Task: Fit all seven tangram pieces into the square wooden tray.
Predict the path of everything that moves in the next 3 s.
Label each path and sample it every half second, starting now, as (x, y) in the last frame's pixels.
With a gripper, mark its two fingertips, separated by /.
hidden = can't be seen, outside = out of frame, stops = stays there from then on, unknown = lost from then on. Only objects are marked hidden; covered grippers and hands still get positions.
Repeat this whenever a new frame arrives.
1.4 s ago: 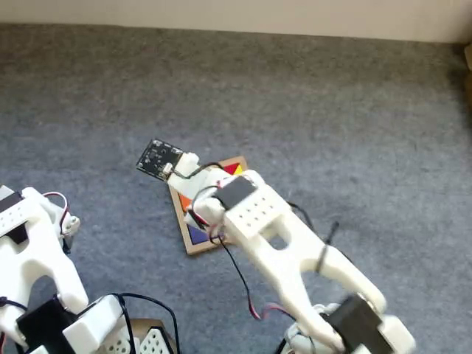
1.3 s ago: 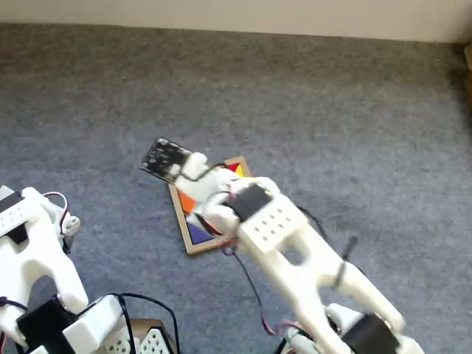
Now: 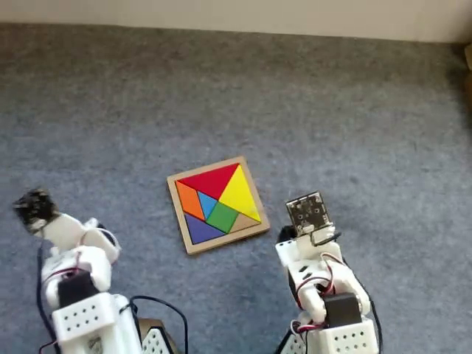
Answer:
left gripper: (100, 243)/(93, 249) (115, 248)/(106, 252) (128, 255)/(120, 256) stops
right gripper: (299, 240)/(291, 243) (302, 255)/(293, 259) (311, 259)/(302, 261) (319, 259)/(310, 260) stops

